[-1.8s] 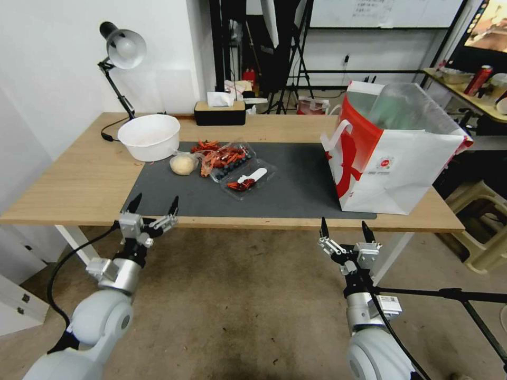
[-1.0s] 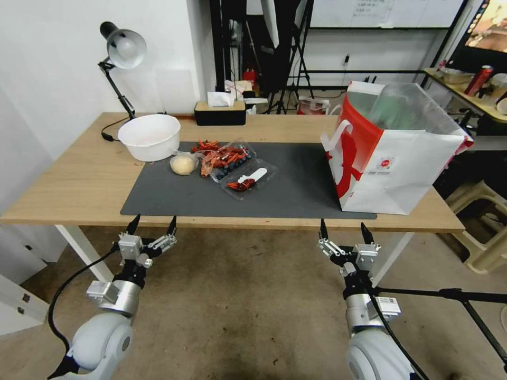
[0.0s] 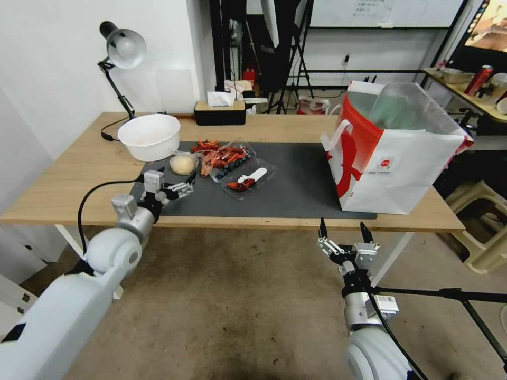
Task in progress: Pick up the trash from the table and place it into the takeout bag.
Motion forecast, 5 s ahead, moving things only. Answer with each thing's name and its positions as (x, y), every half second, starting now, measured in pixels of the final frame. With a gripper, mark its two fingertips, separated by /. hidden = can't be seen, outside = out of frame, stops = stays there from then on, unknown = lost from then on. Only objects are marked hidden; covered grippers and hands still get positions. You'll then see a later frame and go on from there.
bun in clear plastic bag: (184, 163) (183, 163) (183, 162) (184, 162) (184, 160) (189, 153) (217, 127) (279, 108) (341, 89) (393, 78) (410, 94)
robot's left gripper: (165, 168)/(196, 173) (164, 165)/(192, 167) (174, 162)/(201, 166) (170, 161)/(197, 165) (175, 162)/(193, 165) (183, 157)/(186, 158) (212, 127)/(213, 128) (283, 101)/(284, 102) (349, 82)/(351, 83) (393, 81)/(394, 82) (404, 95)/(409, 100)

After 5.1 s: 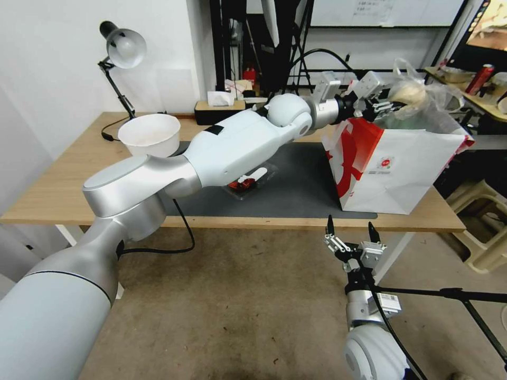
robot's left gripper: (402, 94)/(409, 102) (384, 80)/(408, 104) (330, 67)/(358, 84) (274, 82)/(300, 95) (219, 89)/(245, 97) (192, 112)/(220, 118) (163, 136)/(193, 139) (147, 154)/(178, 157) (128, 182)/(161, 183) (127, 201)/(162, 201) (127, 214)/(162, 215)
robot's right gripper: (368, 222)/(330, 216) (368, 222)/(330, 216) (368, 222)/(330, 216) (366, 222)/(328, 217) (363, 223)/(325, 218) (360, 224)/(322, 219) (358, 224)/(321, 220) stops

